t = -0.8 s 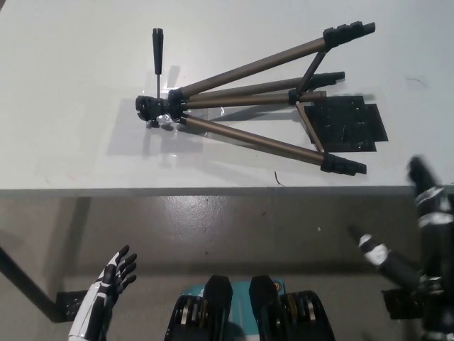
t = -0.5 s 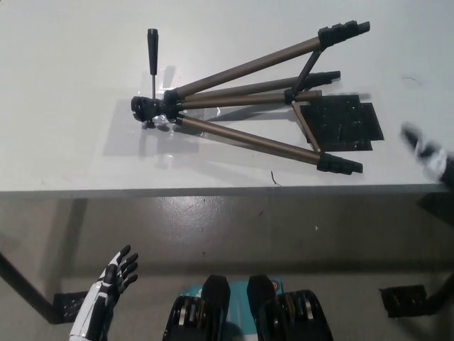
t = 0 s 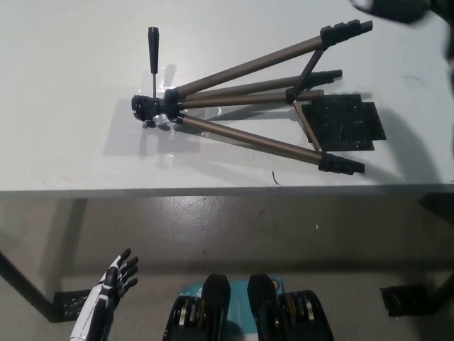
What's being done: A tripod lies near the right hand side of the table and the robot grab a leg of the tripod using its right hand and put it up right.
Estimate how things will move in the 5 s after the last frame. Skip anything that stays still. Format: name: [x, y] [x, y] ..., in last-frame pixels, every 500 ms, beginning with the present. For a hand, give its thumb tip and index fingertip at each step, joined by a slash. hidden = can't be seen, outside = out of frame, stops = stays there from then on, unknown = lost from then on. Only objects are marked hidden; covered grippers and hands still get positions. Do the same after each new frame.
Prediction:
bronze and black tripod: [254, 99] [254, 99] [254, 99] [254, 99] [258, 99] [264, 92] [268, 56] [271, 14] [274, 29] [273, 34] [270, 34]
left robot hand: [113, 269]/[129, 249] [115, 269]/[133, 249] [117, 272]/[135, 252] [117, 280]/[134, 261] [116, 289]/[133, 270] [118, 298]/[135, 279] [124, 300]/[141, 281] [126, 298]/[143, 278] [123, 298]/[139, 277] stops
right robot hand: [352, 2]/[383, 0] [273, 33]/[279, 0] [240, 68]/[225, 16] [264, 92]/[243, 44] [270, 88]/[258, 57] [275, 74]/[267, 58] [290, 40]/[286, 24] [300, 4]/[317, 0] [303, 37]/[323, 18] [305, 50]/[323, 28] [275, 73]/[323, 31]

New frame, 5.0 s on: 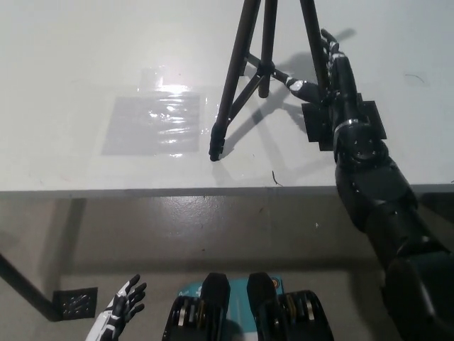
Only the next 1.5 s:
left robot hand: [121, 296]/[138, 275] [122, 299]/[139, 278] [122, 301]/[138, 281] [116, 283]/[133, 262]
right robot hand: [275, 73]/[323, 31] [297, 41]/[360, 0] [340, 114]/[394, 45] [317, 296]/[368, 225]

